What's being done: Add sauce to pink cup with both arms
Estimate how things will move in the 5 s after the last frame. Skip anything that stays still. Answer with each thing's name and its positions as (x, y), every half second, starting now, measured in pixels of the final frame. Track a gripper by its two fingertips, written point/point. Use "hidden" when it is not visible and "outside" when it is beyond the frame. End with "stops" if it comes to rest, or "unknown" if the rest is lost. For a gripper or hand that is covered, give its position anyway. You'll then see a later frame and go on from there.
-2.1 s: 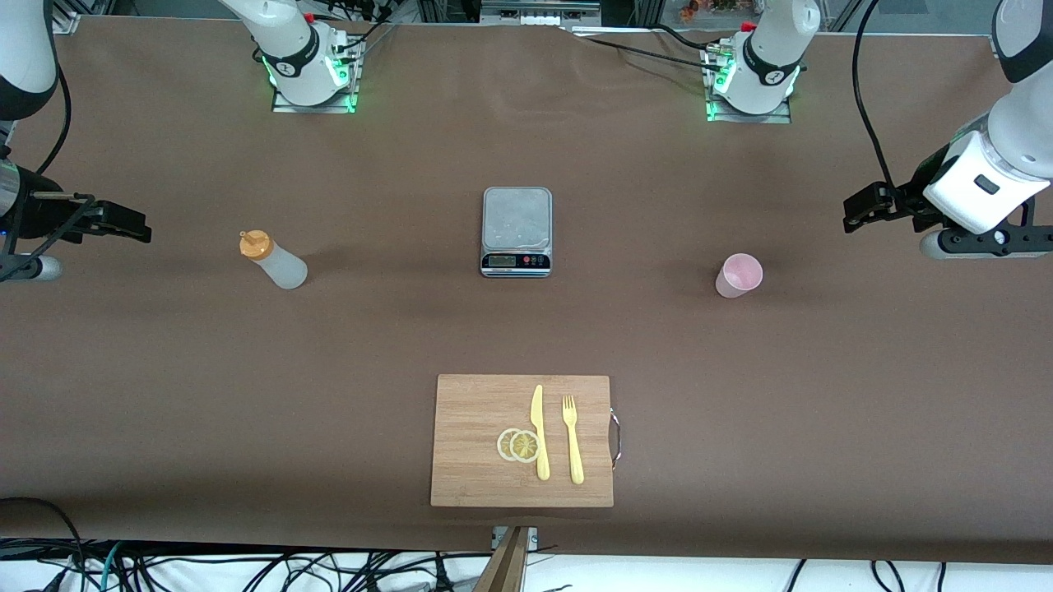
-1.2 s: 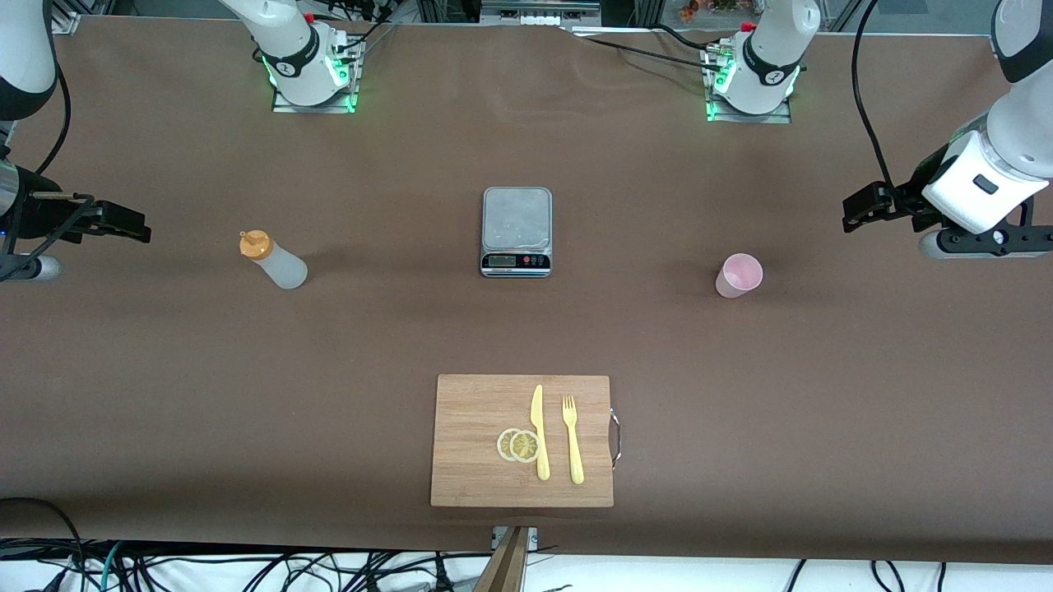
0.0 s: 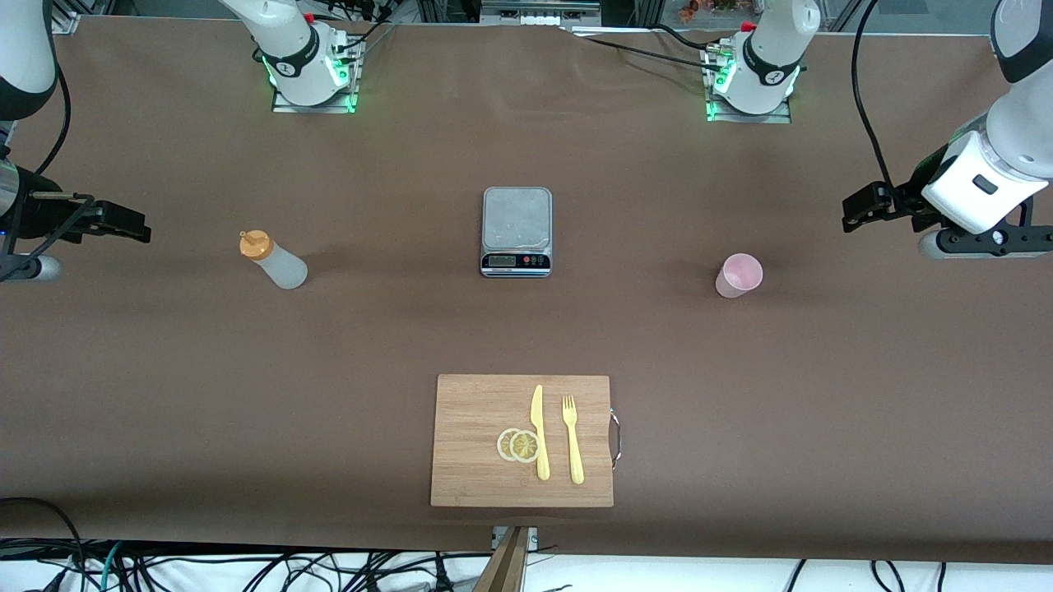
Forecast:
robot's left gripper: (847, 225)/(911, 224) (847, 226)/(910, 225) (846, 226)/(910, 225) (846, 226)/(910, 225) (846, 226)/(910, 225) (846, 226)/(910, 225) (846, 226)/(910, 225) (846, 226)/(910, 225) (846, 226)/(910, 225) (845, 227)/(909, 226) (824, 245)/(886, 245)

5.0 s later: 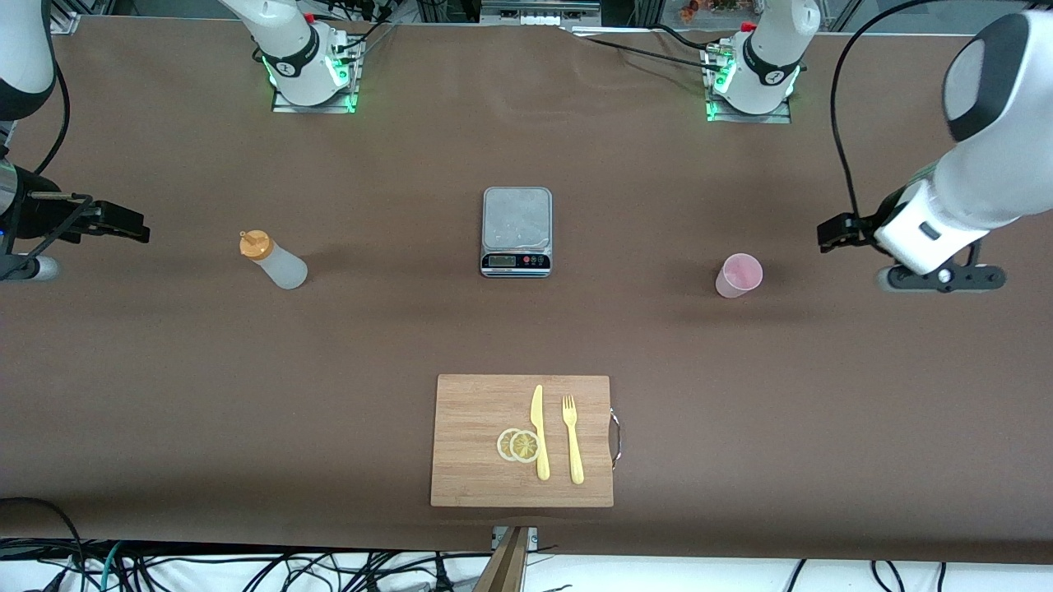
pink cup: (739, 275) (739, 275) (739, 275) (739, 275) (736, 274) (729, 274) (721, 273) (697, 266) (618, 236) (530, 206) (512, 220)
robot's left gripper: (824, 245)/(886, 245) (810, 271)/(868, 272) (770, 287)/(818, 288) (756, 275)/(800, 276) (749, 270)/(793, 271) (746, 273)/(773, 274) (751, 278)/(753, 279) (726, 270)/(728, 270) (634, 235)/(636, 235) (534, 196)/(536, 196) (530, 217)/(532, 217)

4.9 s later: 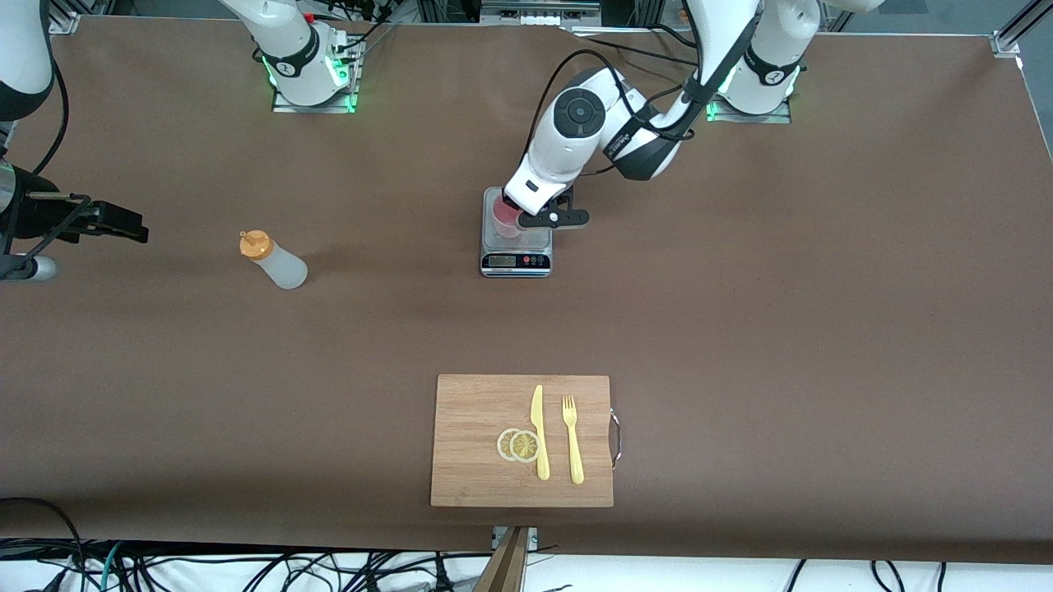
robot's left gripper: (526, 211)/(528, 211) (538, 226)/(540, 226) (532, 215)/(534, 215) (528, 211)/(534, 210) (527, 215)/(564, 212) (639, 227)/(689, 219) (783, 218)/(842, 216) (797, 209)/(857, 207) stops
robot's right gripper: (80, 237)/(142, 237) (79, 237)/(142, 237) (79, 237)/(141, 237) (79, 237)/(141, 237) (80, 237)/(143, 237) (89, 244)/(149, 238) (94, 267)/(134, 235) (157, 276)/(166, 233) (212, 276)/(210, 231) (243, 280)/(243, 237) (260, 277)/(261, 236)

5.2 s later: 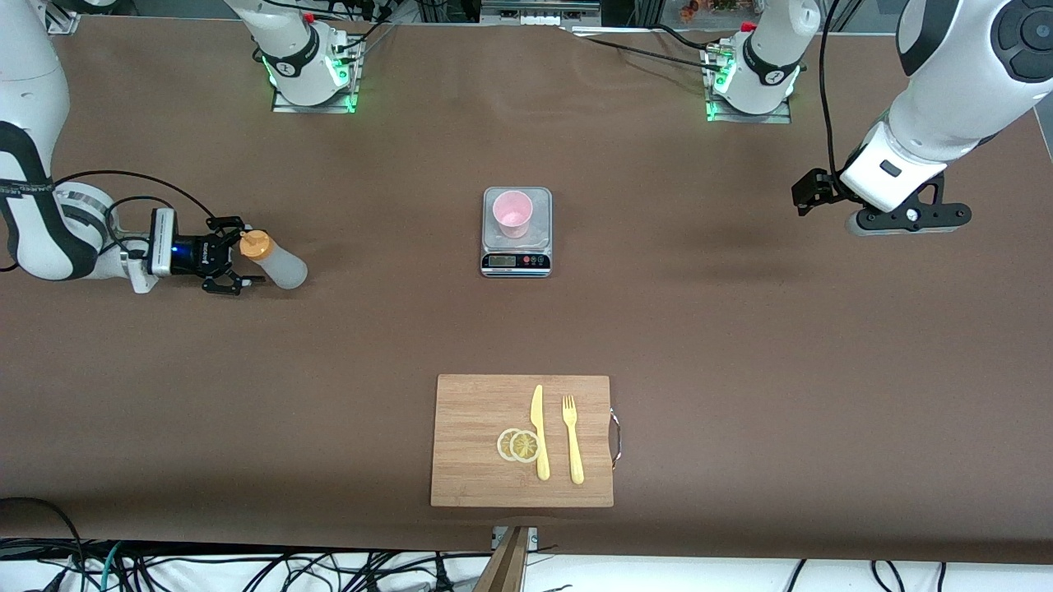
sauce bottle with orange cap: (275, 260) (274, 271) (273, 282) (271, 293) (303, 314) (339, 310) (387, 293) (419, 272) (435, 255) (441, 243) (446, 236)
robot's right gripper: (266, 276)/(267, 234) (283, 270)/(284, 229) (306, 264)/(306, 242) (298, 297)/(298, 283) (328, 325)/(327, 313) (360, 323)/(359, 311) (397, 305)/(396, 293) (434, 281)/(432, 269) (445, 268)/(442, 256) (447, 254)/(443, 242) (448, 250)/(444, 238)

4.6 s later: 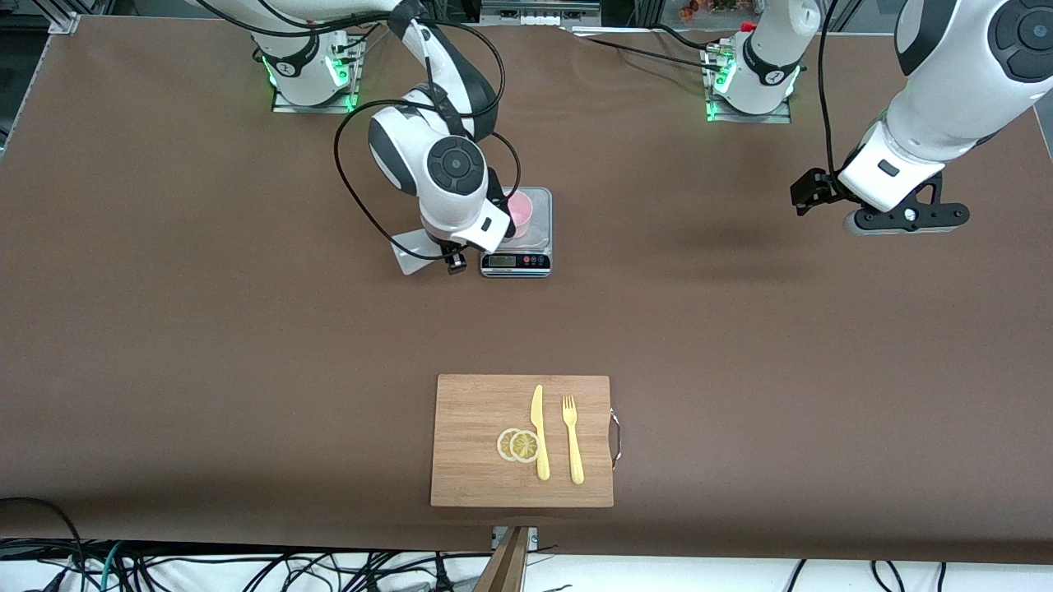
sauce bottle with orange cap: (441, 242) (448, 233) (450, 231) (450, 227) (448, 222) (448, 219) (448, 219) (448, 219) (450, 222) (452, 226) (436, 240)

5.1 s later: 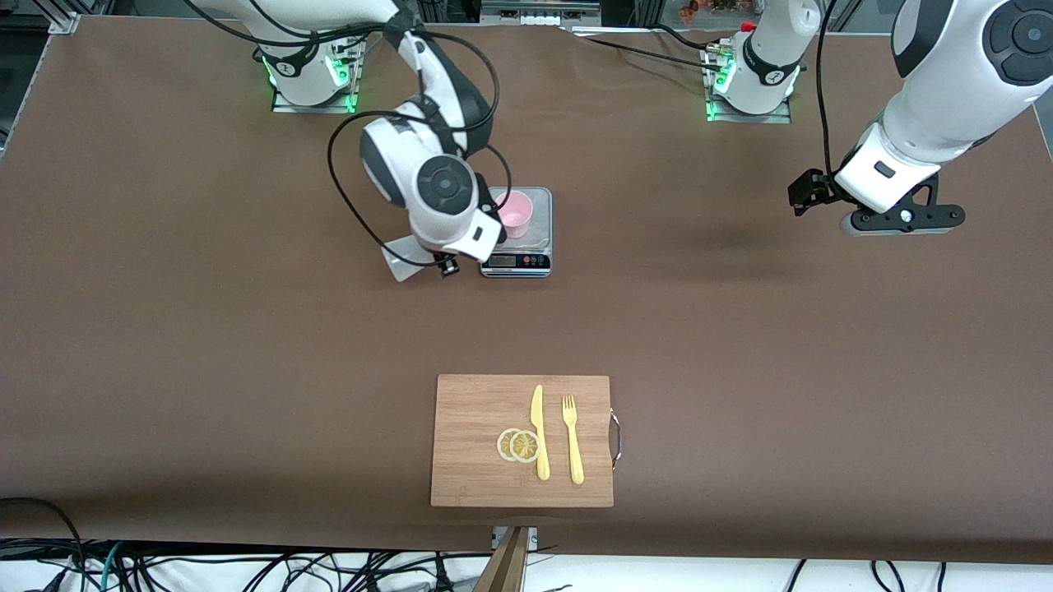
sauce bottle with orange cap: (429, 245) (388, 280) (345, 293) (310, 295) (291, 280) (275, 263) (281, 254) (286, 253) stops
robot's right gripper: (436, 256)/(432, 245) (403, 282)/(398, 270) (367, 300)/(362, 288) (336, 298)/(332, 287) (316, 281)/(313, 270) (303, 262)/(300, 251) (305, 249)/(302, 238) (313, 247)/(310, 236) (314, 250)/(310, 233) (303, 266)/(295, 227) (276, 273)/(271, 232)

